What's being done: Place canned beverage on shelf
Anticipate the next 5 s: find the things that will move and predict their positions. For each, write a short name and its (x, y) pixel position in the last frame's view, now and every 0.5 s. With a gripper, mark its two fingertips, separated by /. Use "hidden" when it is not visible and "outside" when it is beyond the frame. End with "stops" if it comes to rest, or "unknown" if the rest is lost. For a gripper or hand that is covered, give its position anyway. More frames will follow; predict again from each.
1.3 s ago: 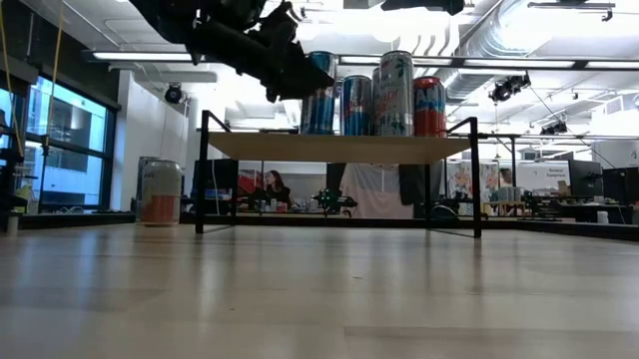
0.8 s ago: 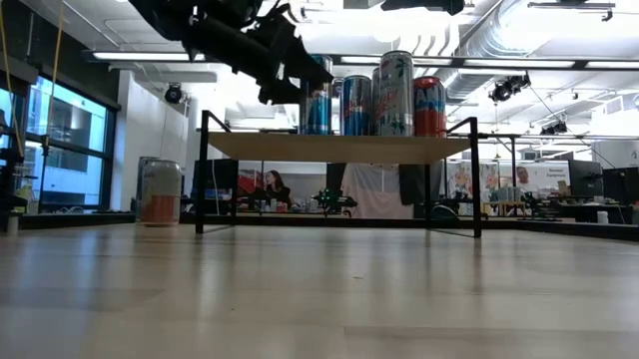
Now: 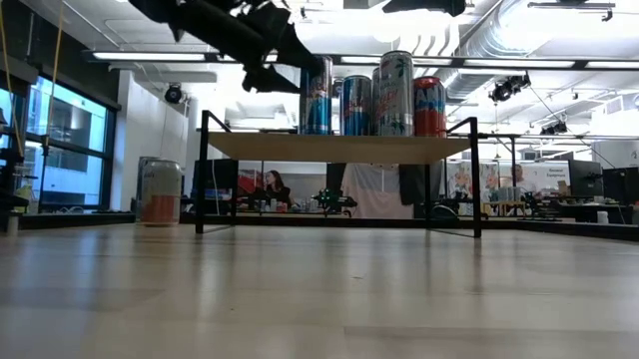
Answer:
slim blue and silver energy drink can: (316, 97) (316, 97) (316, 97) (316, 97) (316, 97) (313, 97) (333, 88) (348, 81) (361, 97) stops
robot's left gripper: (302, 93)/(320, 71) (281, 54)/(300, 19) (278, 72)/(319, 38) (297, 89)/(345, 74) (292, 101)/(337, 87) (299, 103)/(329, 93) (321, 89)/(341, 79) (336, 81)/(356, 72) (349, 94)/(370, 89) (344, 99)/(368, 92) (345, 101)/(368, 94)
robot's right gripper: outside/(383, 10) outside/(383, 11) outside outside/(397, 0) outside/(400, 4) outside/(400, 5) outside/(400, 1) outside outside stops

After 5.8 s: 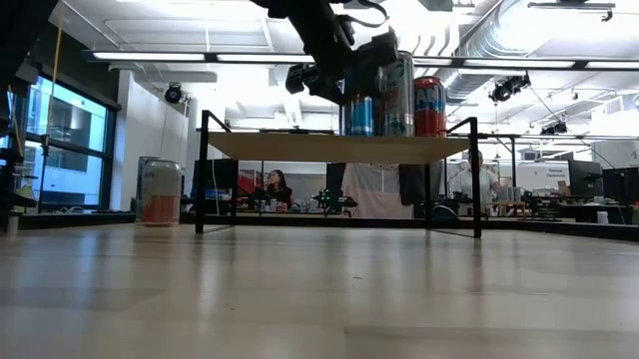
robot's left gripper: (347, 105)/(370, 98) (342, 106)/(376, 98) (347, 94)/(382, 86) (329, 72)/(364, 64) (317, 17)/outside outside outside outside stops
robot's right gripper: outside outside outside outside outside outside/(378, 8) (353, 75)/(353, 75) (350, 80)/(350, 80) (353, 82)/(353, 82) (355, 84)/(355, 84) (356, 86)/(356, 86)

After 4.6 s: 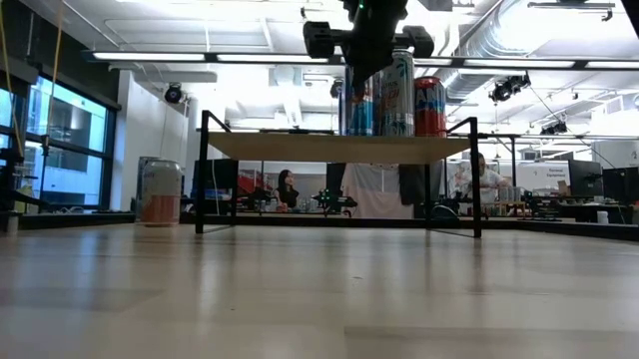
robot's left gripper: outside outside outside outside outside outside outside outside outside (199, 68)/(218, 61) (162, 128)/(191, 129)
robot's right gripper: (355, 84)/(355, 84) (356, 86)/(356, 86) (363, 85)/(363, 85) (359, 55)/(359, 55) (439, 25)/(439, 25) outside outside outside outside stops

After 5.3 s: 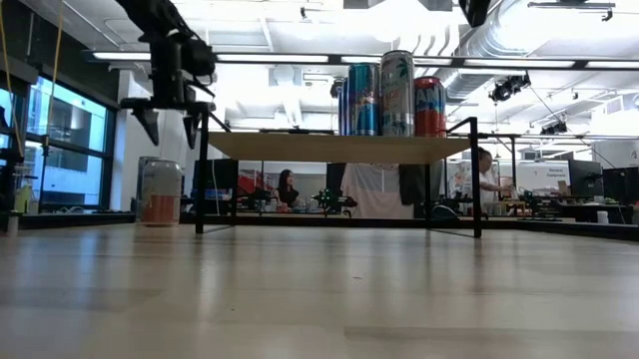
slim blue and silver energy drink can: (149, 189) (149, 189) (149, 189) (152, 189) (157, 189) (162, 170) (176, 129) (210, 62) hidden hidden hidden
robot's left gripper: (156, 144)/(186, 146) (146, 151)/(178, 157) (137, 163)/(169, 173) (140, 166)/(167, 174) (146, 166)/(162, 171) (151, 158)/(168, 162) (160, 112)/(176, 114) (184, 55)/(200, 52) outside outside outside
robot's right gripper: outside outside (420, 9)/(420, 9) (422, 11)/(422, 11) (421, 12)/(421, 12) (421, 12)/(421, 12) (421, 12)/(421, 12) outside outside outside outside

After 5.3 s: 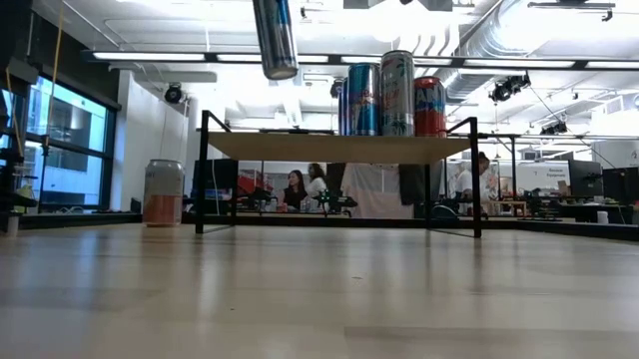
slim blue and silver energy drink can: (275, 32) (274, 21) (274, 20) (280, 12) (290, 8) (302, 11) (315, 13) (354, 37) (354, 30) (308, 62) (300, 75)
robot's left gripper: (271, 9)/(276, 2) outside outside outside outside outside outside outside outside outside outside
robot's right gripper: outside outside outside outside/(320, 9) outside/(313, 6) outside/(305, 1) outside/(312, 7) (359, 42)/(364, 58) (344, 28)/(356, 54) (290, 73)/(311, 84) (276, 90)/(297, 99)

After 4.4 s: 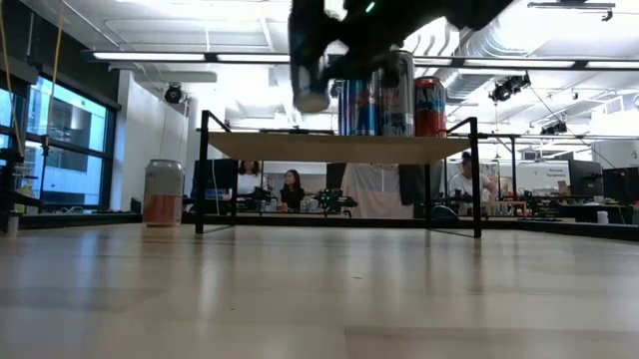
slim blue and silver energy drink can: (310, 60) (302, 73) (294, 86) (290, 94) stops
robot's right gripper: (298, 60)/(319, 73) (277, 81)/(299, 91) (278, 95)/(300, 104) (275, 100)/(304, 109) (273, 101)/(301, 112) (262, 101)/(303, 116) (268, 100)/(312, 112) (271, 62)/(321, 75) outside/(368, 27) outside/(461, 20) outside

